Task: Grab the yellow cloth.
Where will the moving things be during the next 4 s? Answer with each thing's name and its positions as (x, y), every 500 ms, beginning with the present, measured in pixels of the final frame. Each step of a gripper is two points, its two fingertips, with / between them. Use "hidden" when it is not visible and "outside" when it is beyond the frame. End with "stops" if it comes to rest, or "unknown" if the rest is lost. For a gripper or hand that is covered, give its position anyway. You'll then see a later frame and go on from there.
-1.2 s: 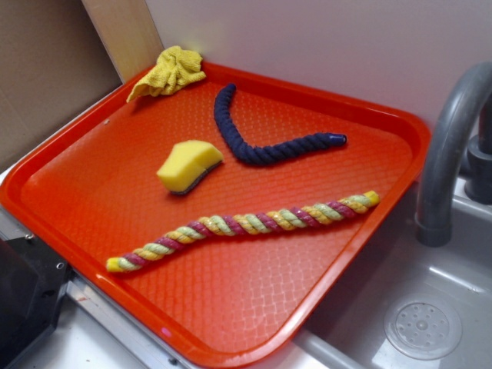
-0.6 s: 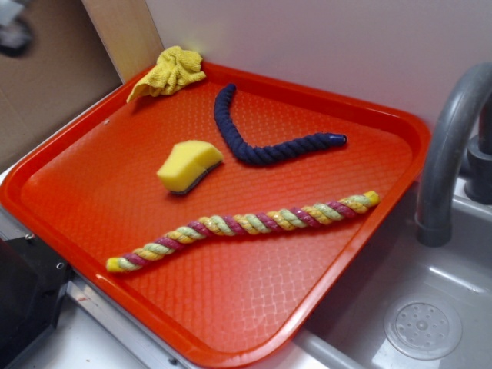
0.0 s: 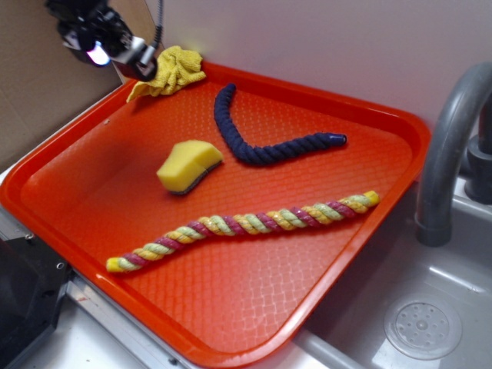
yellow cloth: (168, 74) (168, 74) (168, 74) (168, 75) (169, 76) (168, 77) (159, 86) (133, 85) (83, 55)
robot's right gripper: (108, 58)/(145, 68) (144, 72)/(175, 82) (144, 72)/(175, 82) (156, 71)/(184, 84) (164, 75)/(192, 89) (170, 80)/(188, 88) (170, 84)/(181, 89) (150, 80)/(160, 83) (83, 33)/(94, 32)

